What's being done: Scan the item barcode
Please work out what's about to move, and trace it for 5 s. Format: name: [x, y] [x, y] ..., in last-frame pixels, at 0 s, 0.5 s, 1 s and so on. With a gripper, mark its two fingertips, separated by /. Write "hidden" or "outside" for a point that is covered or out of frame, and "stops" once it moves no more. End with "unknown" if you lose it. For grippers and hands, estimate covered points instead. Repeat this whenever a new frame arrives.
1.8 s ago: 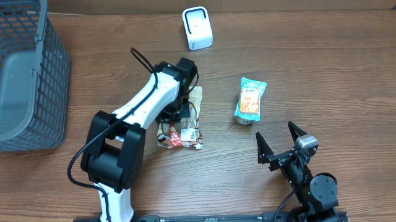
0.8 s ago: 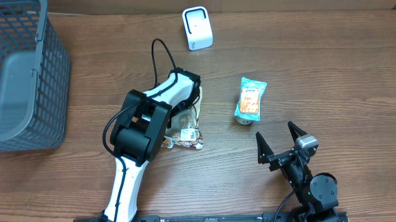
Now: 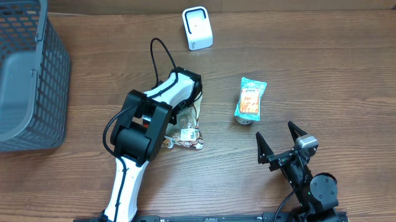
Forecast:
red stick sachet: [148, 123] [148, 123] [148, 120] [158, 111] hidden [165, 124] stops
robot's left gripper: [145, 123]/[146, 123] [147, 123]/[147, 123] [146, 118]/[147, 118] [164, 114]/[164, 114] [172, 118]/[176, 119] [173, 93]/[180, 93] [147, 82]/[156, 80] [134, 80]/[152, 76] [104, 72]/[137, 61] [100, 73]/[133, 60] [100, 73]/[133, 60]

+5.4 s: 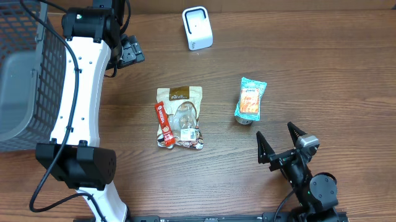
small orange packet: [249, 101] [249, 101] [249, 101] [249, 101] [249, 101] [249, 101] [249, 101] [248, 101] [244, 101] [244, 101] [240, 102]
robot's right gripper: [259, 134]/[288, 124] [282, 127]/[318, 117] [261, 110]/[290, 107] [255, 107]/[264, 106] [241, 93]/[254, 92] [250, 91]/[264, 92] [249, 100]/[260, 100] [252, 101]/[257, 101] [247, 101]/[249, 101] [245, 101]/[250, 101] [255, 102]/[260, 103]

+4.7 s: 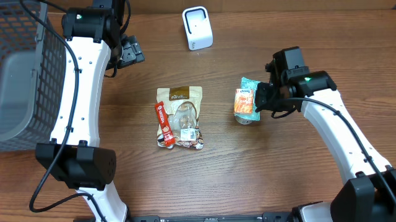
small orange packet: [244, 101] [238, 102] [218, 108] [212, 110] stops
teal wipes packet: [250, 99] [250, 99] [250, 99] [250, 99] [250, 99] [250, 99] [247, 99] [238, 94] [238, 98] stops
robot's right gripper: [256, 102]/[261, 102] [248, 105]/[253, 105] [244, 105]/[250, 105] [255, 96]/[269, 97] [253, 89]/[268, 91] [255, 82]/[275, 85] [258, 91]/[258, 91] [252, 88]/[259, 90] [240, 98]/[261, 99] [242, 114]/[262, 116] [249, 131]/[271, 132]

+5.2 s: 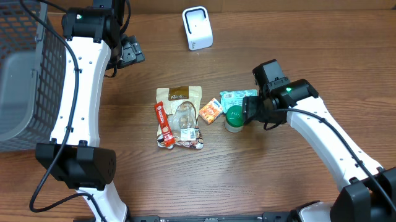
green-lidded jar: [235, 119] [235, 119] [235, 119] [230, 119] [225, 120] hidden [226, 121] [232, 124] [238, 125] stops
robot's right gripper: [245, 114]/[267, 116] [238, 106]/[262, 106] [264, 105]/[267, 106] [233, 128]/[238, 130] [210, 128]/[232, 125] [214, 120]/[235, 100] [218, 123]/[231, 109] [226, 119]/[245, 120] [235, 117]/[253, 126] [235, 116]/[254, 129] [227, 105]/[257, 108]

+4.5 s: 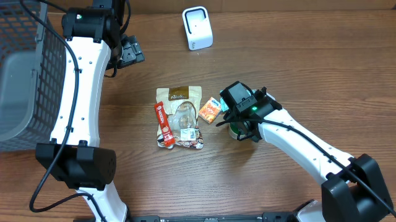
green-lidded jar: [240, 126] [240, 126] [240, 126] [241, 127] [243, 127] [243, 127] [245, 127] [246, 126] [243, 116] [220, 69] [204, 35]
robot's right gripper: [235, 116]/[254, 129] [227, 105]/[257, 108] [231, 117]/[260, 116] [231, 127]/[255, 126] [233, 128]/[253, 127] [231, 128]/[255, 126] [233, 129]/[254, 127] [234, 129]/[253, 128] [236, 107]/[257, 105] [221, 66]/[242, 63] [192, 20]/[211, 18]

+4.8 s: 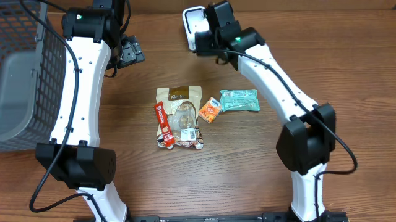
green-lidded jar: [206, 41] [202, 27] [197, 12] [195, 8] hidden [308, 81] [306, 102] [305, 115] [305, 115] [305, 115] hidden
robot's right gripper: [200, 45]/[219, 42] [193, 1]/outside outside [189, 11]/[205, 10] outside [291, 57]/[314, 61] [303, 103]/[320, 112] [295, 109]/[321, 124] [270, 80]/[292, 91] [252, 97]/[266, 102] [248, 92]/[261, 95]

